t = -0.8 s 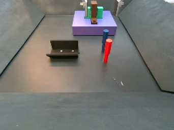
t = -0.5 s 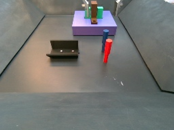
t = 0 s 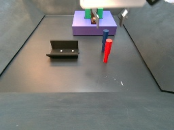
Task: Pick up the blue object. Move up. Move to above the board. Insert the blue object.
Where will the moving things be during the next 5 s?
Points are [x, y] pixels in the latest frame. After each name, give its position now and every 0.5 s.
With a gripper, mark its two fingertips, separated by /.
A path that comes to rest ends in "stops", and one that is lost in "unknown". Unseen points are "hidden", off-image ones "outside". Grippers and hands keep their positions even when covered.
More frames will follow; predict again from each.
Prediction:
blue peg: [105, 40] [105, 40] [106, 40] [107, 39] [107, 39] [107, 33] [108, 27] [112, 8] hidden hidden hidden
gripper: [97, 26]/[119, 26] [96, 33]/[116, 33] [102, 37]/[111, 37] [103, 35]/[111, 35] [101, 35]/[110, 35] [102, 37]/[111, 37] [103, 18]/[114, 18] outside outside outside outside

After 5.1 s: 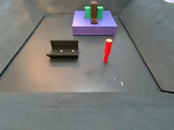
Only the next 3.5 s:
blue peg: hidden hidden [94, 0] [94, 1] [94, 2] [94, 3] [93, 5] [93, 7]
gripper: outside outside outside outside outside outside outside/[95, 0] [89, 4]/[95, 4]

